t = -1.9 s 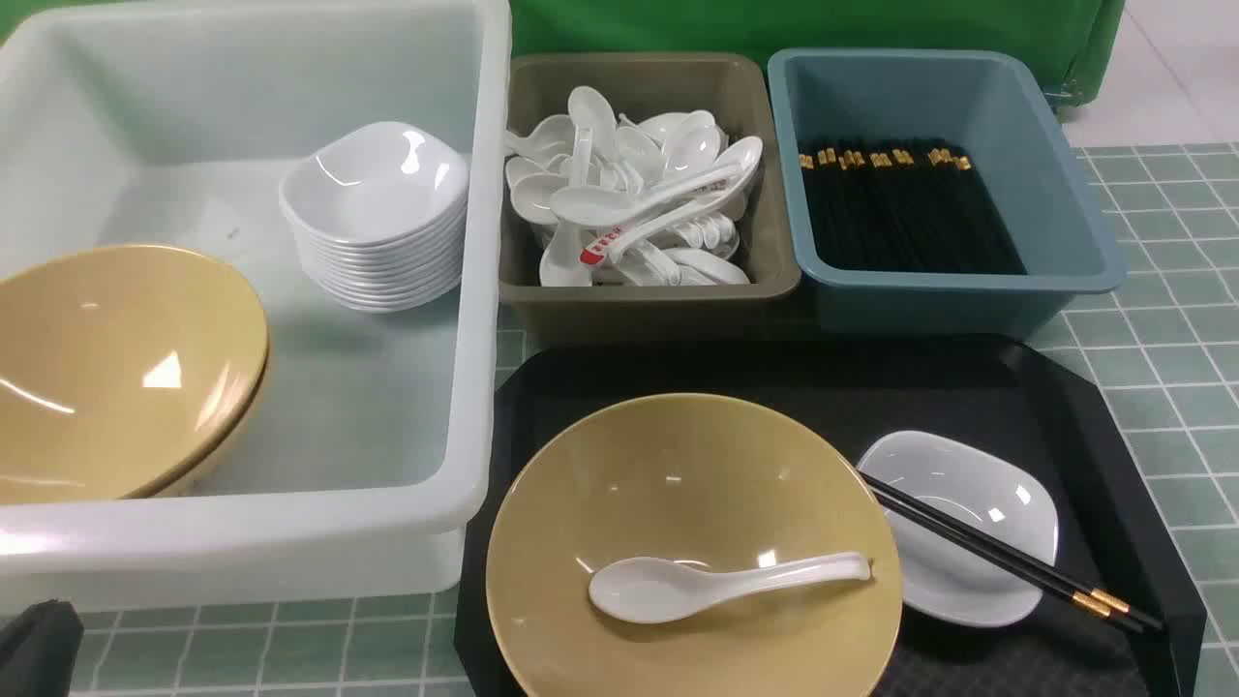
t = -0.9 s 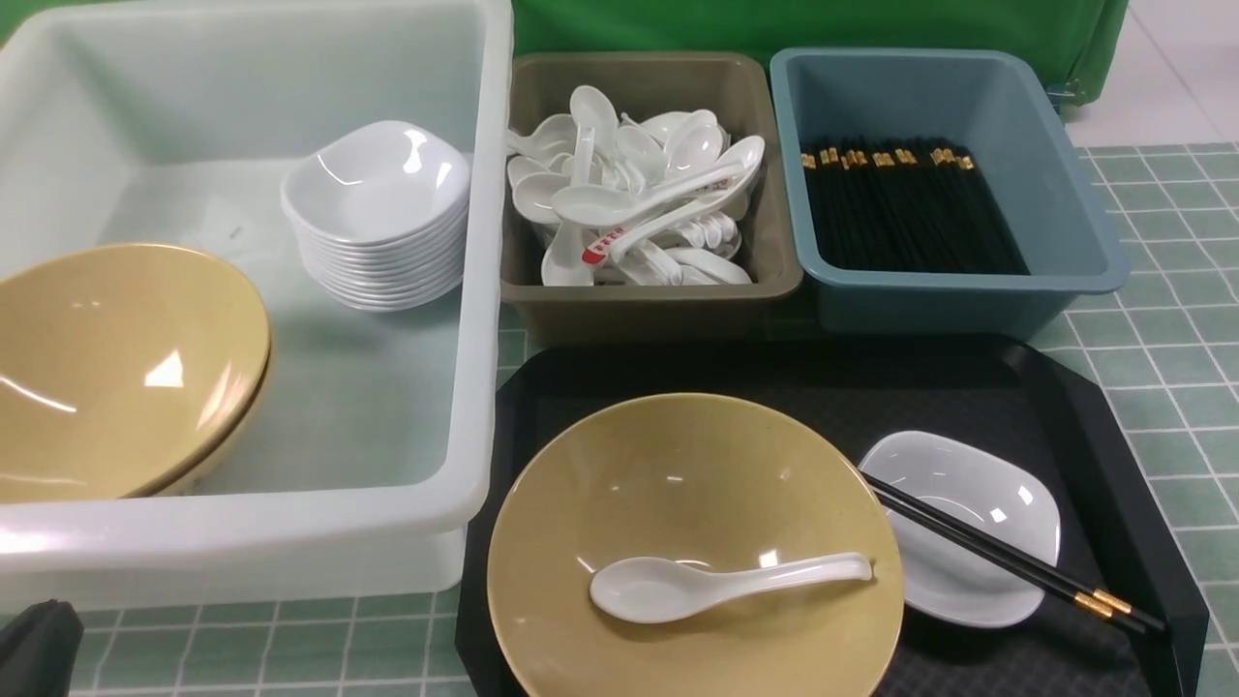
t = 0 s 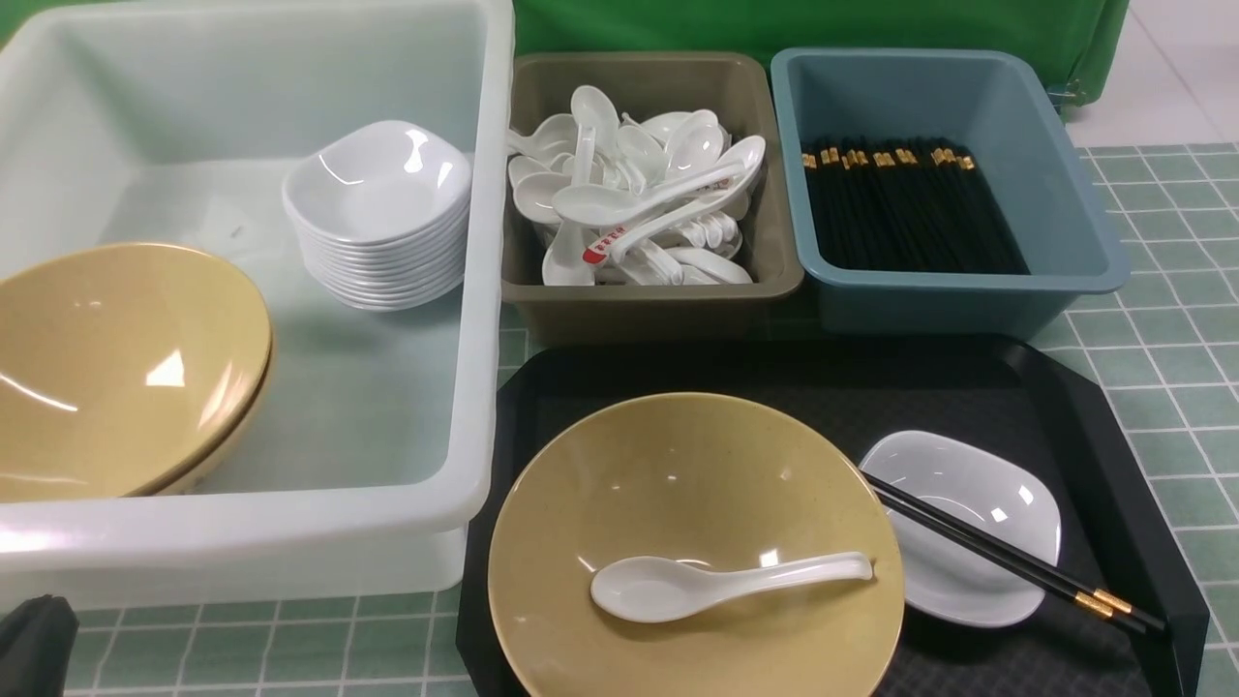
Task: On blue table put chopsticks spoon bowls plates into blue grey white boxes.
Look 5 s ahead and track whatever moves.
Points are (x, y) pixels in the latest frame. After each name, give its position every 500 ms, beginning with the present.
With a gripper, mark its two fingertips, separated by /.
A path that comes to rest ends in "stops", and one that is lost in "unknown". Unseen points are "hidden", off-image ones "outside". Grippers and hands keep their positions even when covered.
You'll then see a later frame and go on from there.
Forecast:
black chopsticks with gold bands: (1013, 554) (1013, 554) (1013, 554) (1013, 554) (1013, 554) (1013, 554) (1009, 557) (1038, 397) (983, 152) hidden hidden
robot's left gripper: (52, 624)/(52, 624) (82, 594)/(82, 594) (86, 564)/(86, 564) (49, 450)/(49, 450) (242, 480)/(242, 480) (561, 438)/(561, 438) (574, 446)/(574, 446) (650, 389)/(650, 389) (800, 37)/(800, 37) (749, 116)/(749, 116) (455, 307)/(455, 307)
robot's right gripper: outside outside outside outside (1150, 501)/(1153, 495) (999, 534)/(1041, 482) (965, 574)/(988, 541) (1028, 460)/(1044, 441) (950, 91)/(974, 89) (900, 192)/(940, 189) (787, 172)/(844, 134)

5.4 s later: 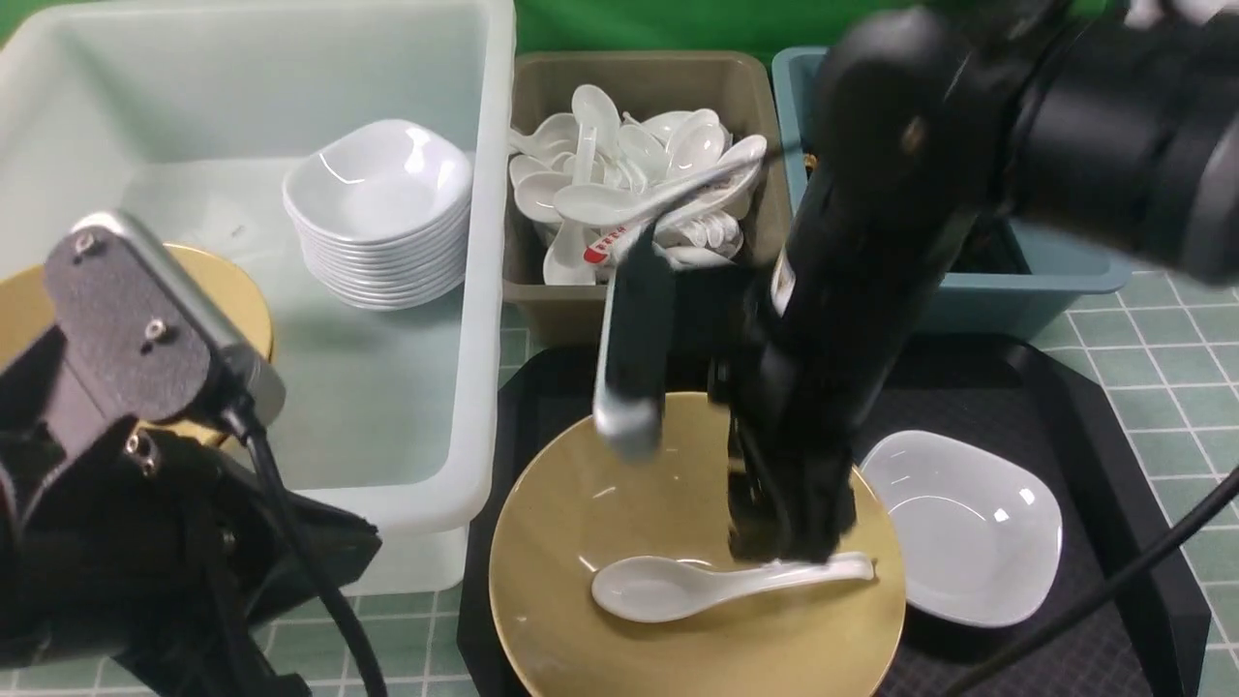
white soup spoon: (724, 587) (705, 489) (692, 342) (699, 75) (671, 121) (643, 167) (643, 167) hidden hidden hidden hidden
large yellow bowl: (695, 562) (695, 562) (695, 562) (695, 562) (695, 562) (695, 562) (721, 555) (602, 368) (311, 301) (105, 311) (88, 350)
robot's left gripper: (359, 543)/(359, 543) (372, 516)/(372, 516) (252, 167)/(252, 167) (464, 249)/(464, 249) (544, 281)/(546, 283) (640, 359)/(685, 411) (642, 463)/(650, 472) (516, 232)/(518, 234) outside outside outside
robot's right gripper: (749, 553)/(747, 464) (761, 641)/(753, 576) (707, 351)/(711, 326) (679, 115)/(712, 94) (750, 117)/(815, 68) (945, 326)/(949, 321) (971, 392)/(974, 386) (722, 288)/(725, 278) (437, 274)/(440, 263) (447, 271)/(450, 259) (509, 218)/(513, 208)

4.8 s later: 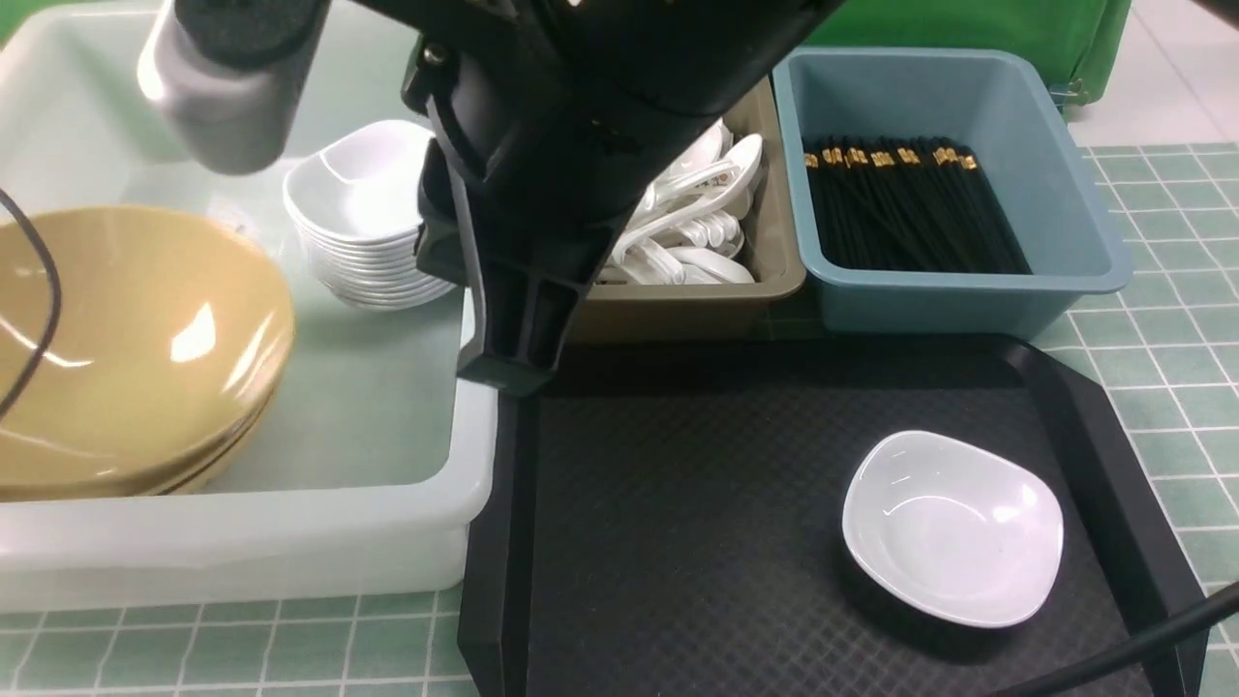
small white dish: (953, 529) (953, 529) (953, 529) (953, 529) (953, 529) (891, 481) (582, 246) (381, 105) (361, 133) (369, 175) (378, 178)
robot's left gripper: outside outside/(51, 178) outside (344, 267)/(429, 283) (807, 390)/(880, 431) (887, 467)/(927, 490) (764, 199)/(767, 200) (212, 82)/(215, 82) (286, 147)/(307, 144) (207, 47)/(287, 45) (166, 30)/(167, 30)
robot's right gripper: (453, 265)/(456, 254) (647, 232)/(651, 224) (759, 276)/(762, 267) (931, 339)/(936, 332) outside outside (1093, 241)/(1099, 234) (708, 243)/(713, 233) (732, 252)/(737, 242) (767, 235)/(773, 224) (932, 351)/(940, 338)

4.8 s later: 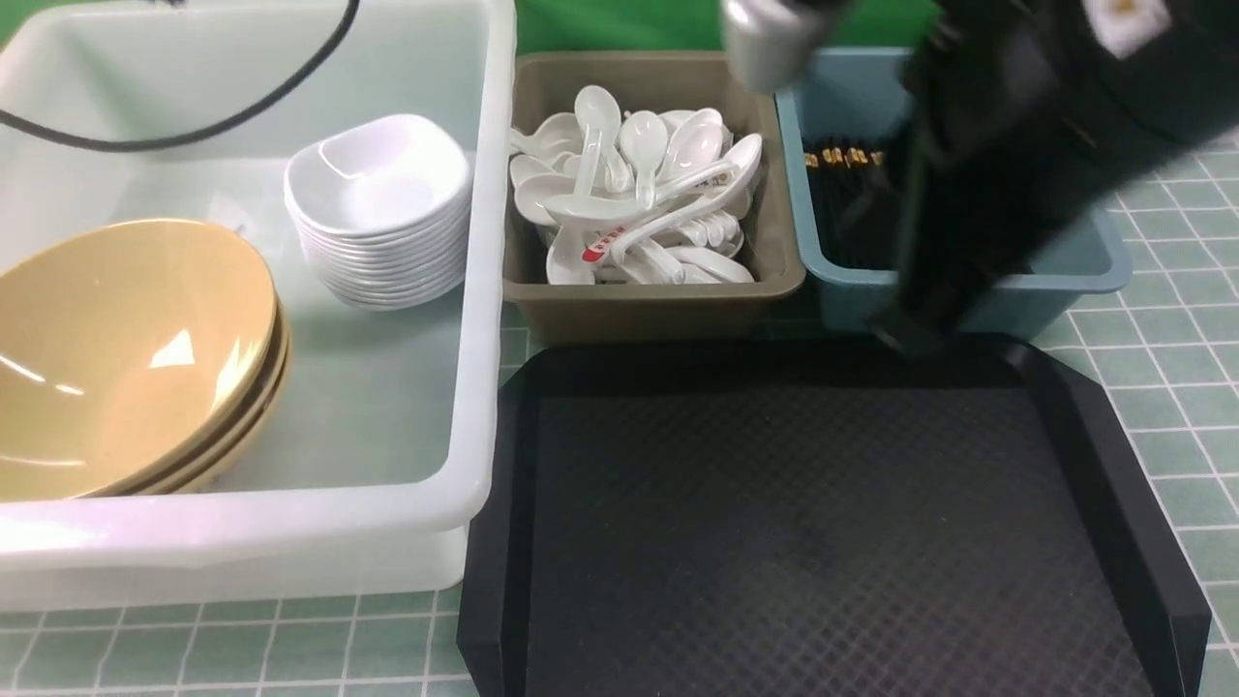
robot's left gripper: outside (146, 306)/(147, 306) (70, 556)/(70, 556) (58, 549)/(58, 549) (58, 549)/(58, 549) (58, 549)/(58, 549) (57, 548)/(57, 548) (58, 549)/(58, 549) outside (78, 627)/(78, 627) (75, 627)/(75, 627)
robot's right gripper: (853, 240)/(860, 228) (997, 456)/(1005, 443) (1043, 430)/(1052, 417) (1043, 427)/(1053, 412) (1190, 455)/(1196, 451) outside outside stops

